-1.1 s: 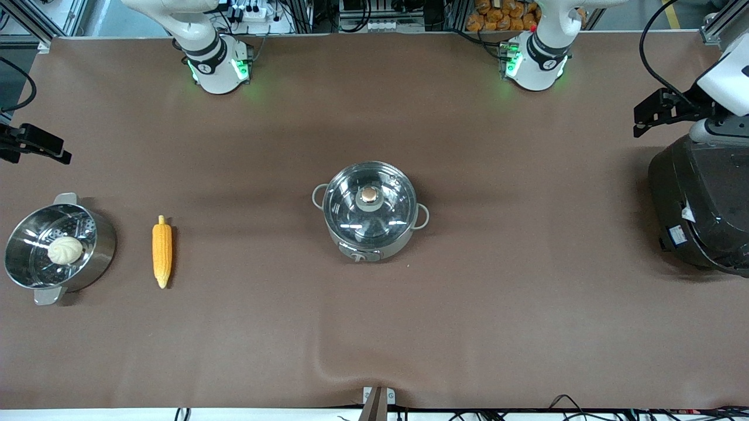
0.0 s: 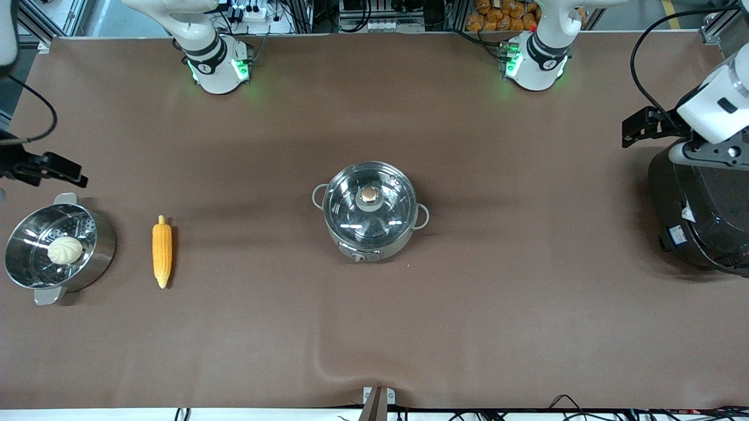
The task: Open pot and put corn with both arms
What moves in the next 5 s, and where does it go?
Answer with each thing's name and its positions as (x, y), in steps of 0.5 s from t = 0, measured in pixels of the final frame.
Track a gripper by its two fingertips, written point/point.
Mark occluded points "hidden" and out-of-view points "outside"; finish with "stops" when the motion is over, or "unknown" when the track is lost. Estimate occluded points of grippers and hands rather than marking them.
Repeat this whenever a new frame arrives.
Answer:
yellow corn cob: (161, 251) (161, 251) (161, 251) (161, 251) (167, 250) (181, 247) (195, 243) (236, 232) (294, 216) (365, 201) (367, 207)
glass pot lid with knob: (370, 202) (370, 202) (370, 202) (370, 202) (370, 202) (370, 202) (370, 202) (414, 214) (486, 234) (538, 253) (526, 245)
robot's left gripper: (625, 144)/(675, 149) (570, 159)/(613, 162) (450, 191)/(490, 189) (366, 201)/(402, 200) (352, 195)/(387, 195) (357, 199)/(391, 199) (360, 199)/(378, 198) (369, 200)/(388, 198) (484, 235)/(503, 225) (534, 255)/(552, 246) (523, 245)/(539, 238)
robot's right gripper: (42, 183)/(85, 184) (99, 211)/(136, 212) (121, 234)/(154, 229) (140, 249)/(170, 240) (153, 252)/(169, 247) (143, 249)/(155, 244) (167, 246)/(180, 241) (229, 229)/(243, 225) (289, 210)/(303, 208) (358, 196)/(371, 194) (329, 205)/(364, 202)

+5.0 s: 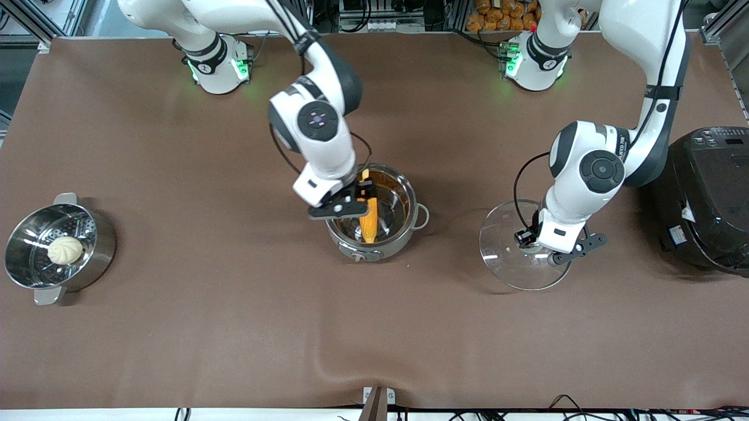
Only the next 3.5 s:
robot's left gripper: (523, 245)/(539, 238) (520, 255)/(535, 247) (519, 261)/(546, 247) (571, 237)/(606, 225) (604, 175)/(649, 169) (627, 127)/(679, 129) (625, 128)/(678, 132) (616, 138)/(668, 144)
robot's right gripper: (328, 205)/(362, 202) (193, 223)/(234, 221) (83, 186)/(131, 186) (21, 163)/(68, 166) (10, 153)/(63, 156) (7, 148)/(60, 150) (4, 151)/(56, 154) (12, 152)/(61, 155)

